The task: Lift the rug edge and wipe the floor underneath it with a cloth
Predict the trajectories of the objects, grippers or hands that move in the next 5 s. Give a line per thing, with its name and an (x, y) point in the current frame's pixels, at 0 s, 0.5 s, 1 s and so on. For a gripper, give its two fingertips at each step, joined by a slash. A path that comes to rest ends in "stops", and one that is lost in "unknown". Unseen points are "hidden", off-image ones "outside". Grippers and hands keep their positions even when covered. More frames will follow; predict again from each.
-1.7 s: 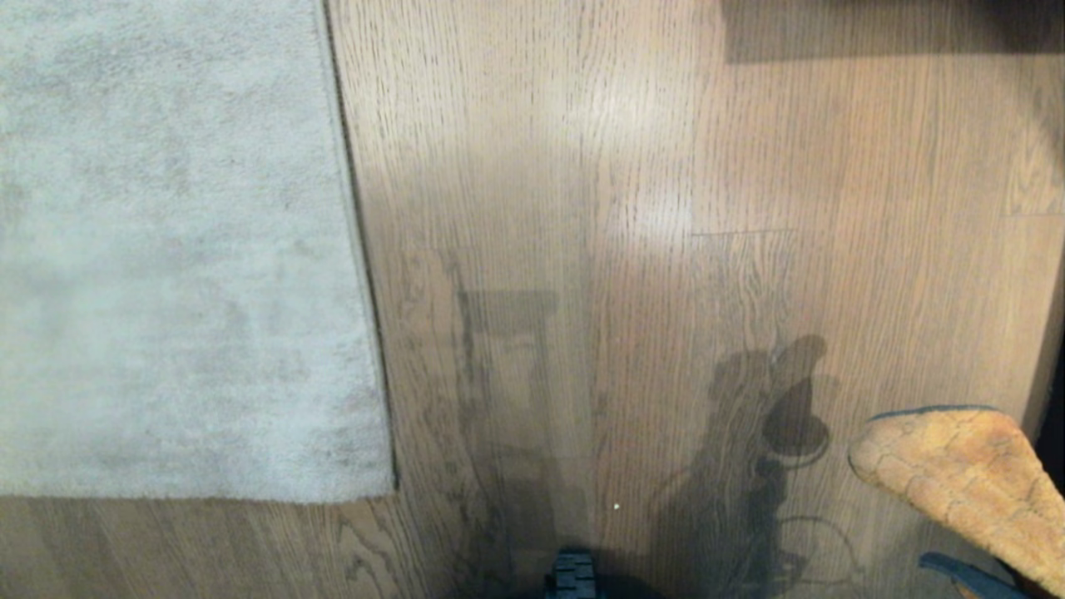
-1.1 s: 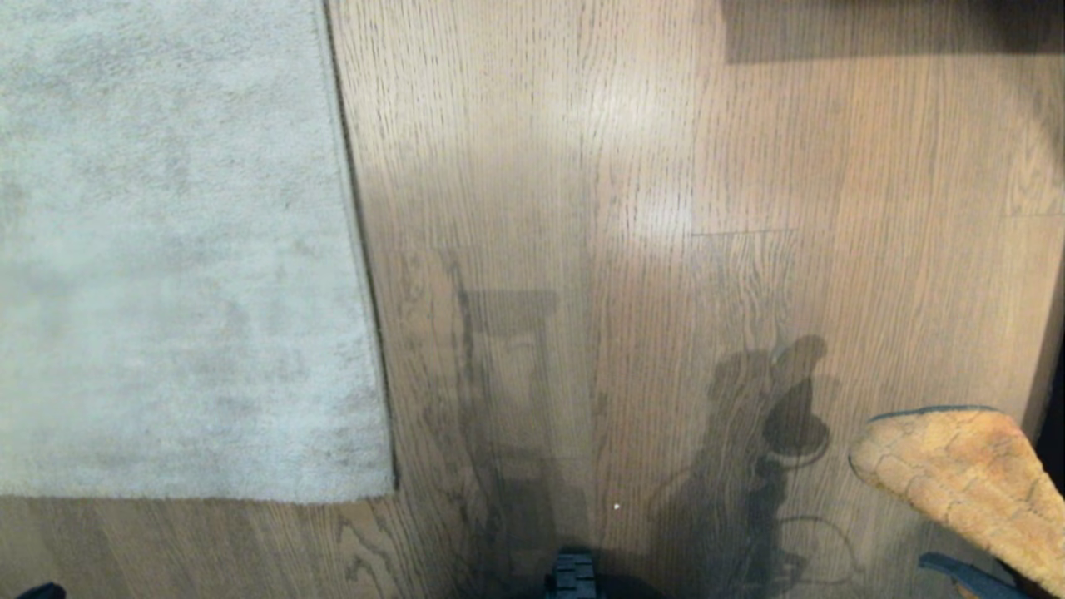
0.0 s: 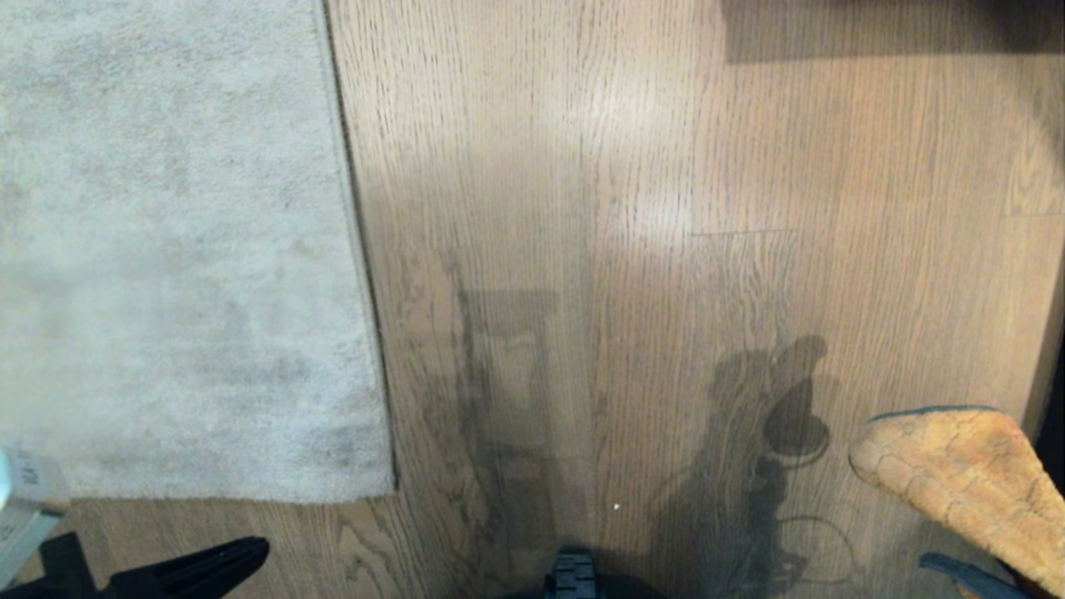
robot's left gripper: (296, 552)/(298, 554) (327, 530)/(329, 531) (366, 489)/(368, 490) (404, 443)/(406, 444) (391, 450)/(429, 465) (358, 440)/(420, 467) (332, 422)/(401, 455) (325, 407)/(396, 437) (335, 401)/(405, 429) (331, 381)/(398, 413) (317, 363)/(382, 398)

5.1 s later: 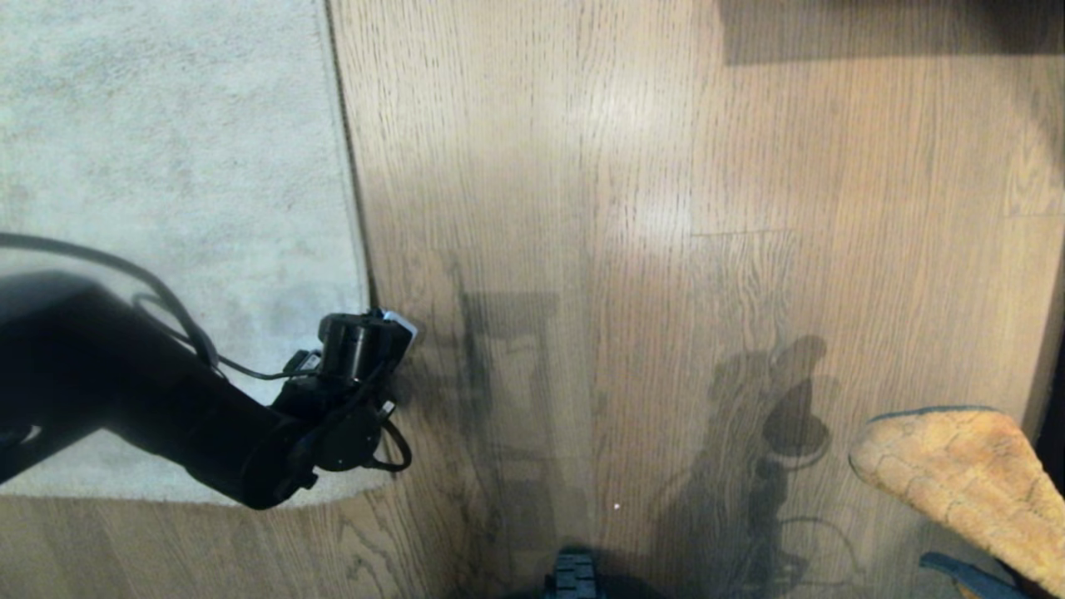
robot's left gripper: (314, 359)/(379, 395) (305, 336)/(372, 370) (295, 319)/(363, 357) (300, 347)/(365, 391) (301, 364)/(362, 413) (296, 375)/(356, 426) (283, 377)/(344, 429) (273, 382)/(336, 434) (292, 400)/(330, 431) (307, 418)/(312, 422) (296, 405)/(301, 409)

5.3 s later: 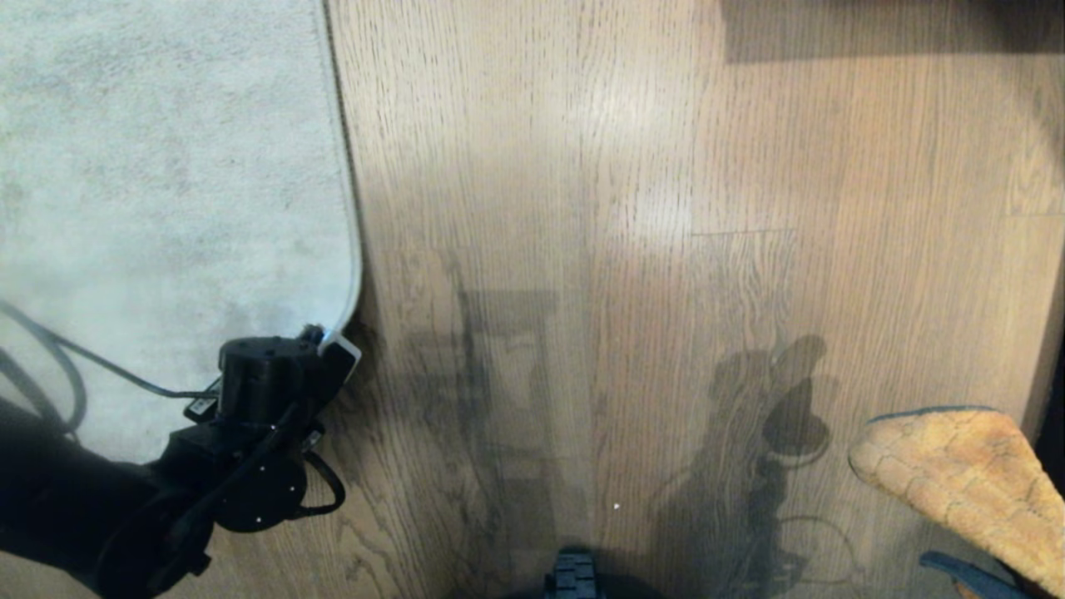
light grey rug: (165, 246) (162, 237) (159, 230) (157, 223) (155, 220) (154, 220) (153, 220) (153, 220) (155, 221) (165, 226) (176, 235)
robot's left gripper: (278, 395)/(284, 398) (250, 379)/(257, 383) (221, 361)/(229, 365) (190, 332)/(198, 336) (177, 326)/(186, 330) (173, 330)/(182, 334) (171, 337)/(180, 340) (169, 348)/(178, 351) stops

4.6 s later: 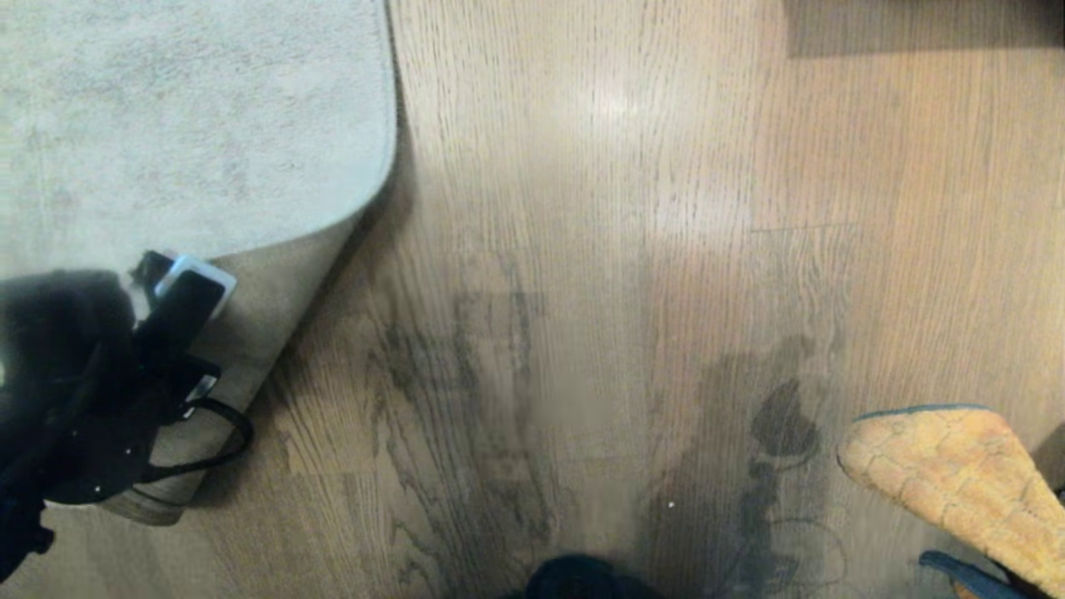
light grey rug: (168, 228) (178, 237) (181, 240) (181, 240) (180, 241) (178, 244) (177, 246) (176, 247) (176, 248) (169, 247) (159, 246)
robot's left gripper: (169, 349)/(178, 352) (167, 350)/(175, 353) (163, 353)/(172, 356) (163, 352)/(172, 355) (164, 354)/(173, 357) (167, 363)/(176, 367) (167, 371)/(176, 374) (166, 370)/(175, 374) (168, 376)/(177, 379) stops

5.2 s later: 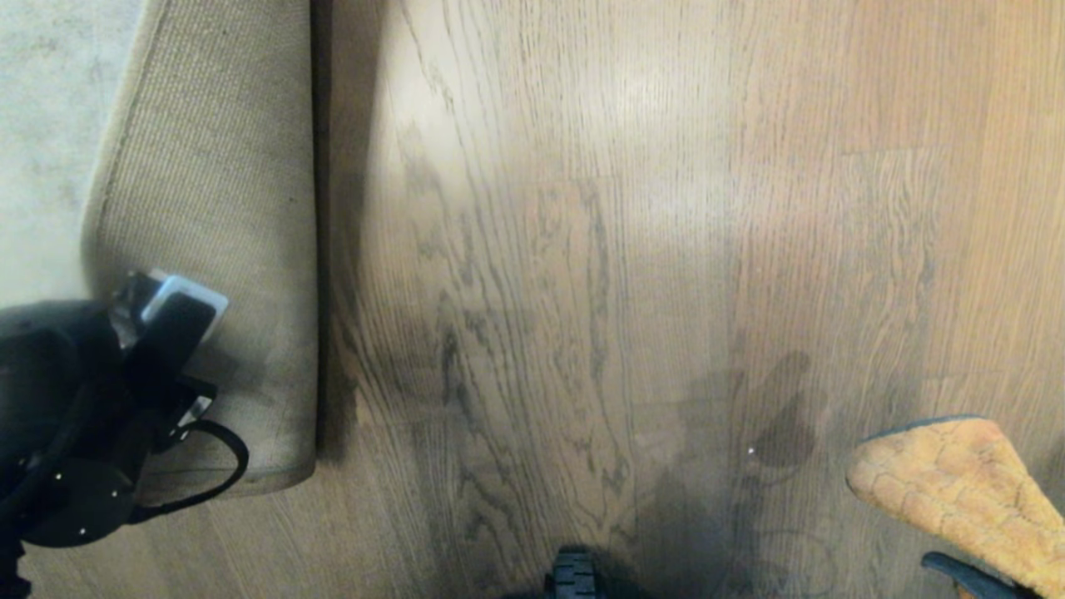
orange cloth: (974, 509) (975, 504) (975, 504) (975, 501) (975, 501) (963, 504) (892, 412) (753, 405) (592, 430) (430, 456) (422, 435)
robot's left gripper: (168, 379)/(177, 383) (178, 381)/(187, 384) (226, 389)/(233, 393) (220, 385)/(227, 390) (148, 372)/(156, 378) (130, 366)/(138, 372) (128, 365)/(136, 371) (126, 370)/(134, 376) (125, 378)/(133, 383) (125, 381)/(133, 386) (126, 387)/(134, 392)
robot's right gripper: outside outside outside outside outside outside (1021, 461)/(1023, 459) (722, 473)/(723, 469) (479, 481)/(481, 478) (394, 515)/(397, 512) (362, 501)/(364, 499)

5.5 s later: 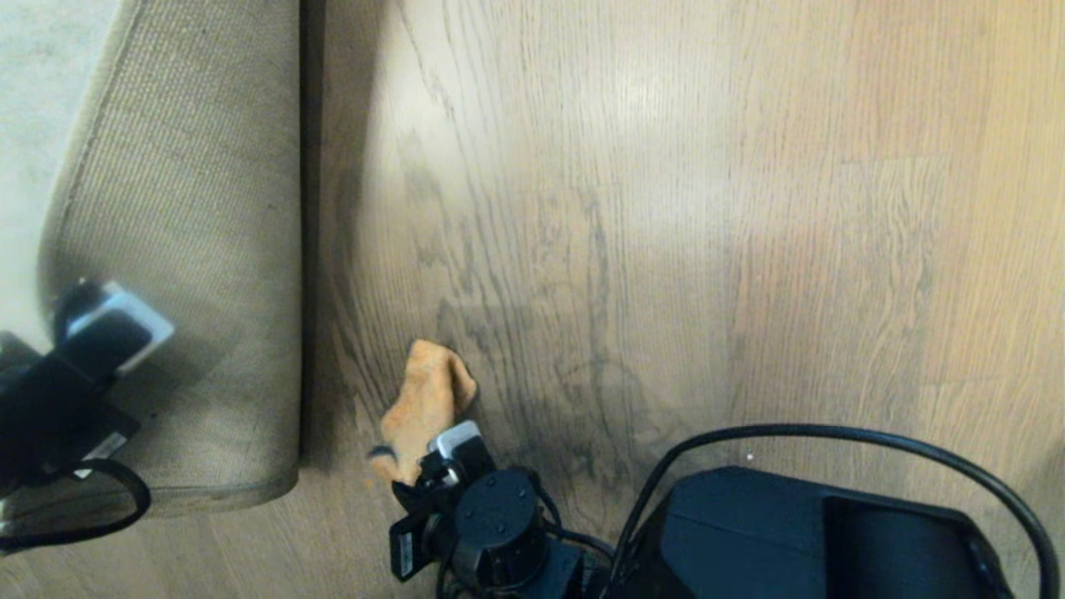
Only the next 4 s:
orange cloth: (424, 413) (451, 403) (448, 406) (438, 412) (427, 418) (432, 419) (439, 419) (484, 397) (487, 393)
robot's right gripper: (398, 477)/(400, 475) (480, 419)/(482, 418) (562, 376)/(564, 376) (528, 392)/(530, 391) (406, 476)/(409, 474) (367, 494)/(370, 493) (428, 477)/(431, 475) (528, 410)/(530, 409) (503, 423)/(505, 422)

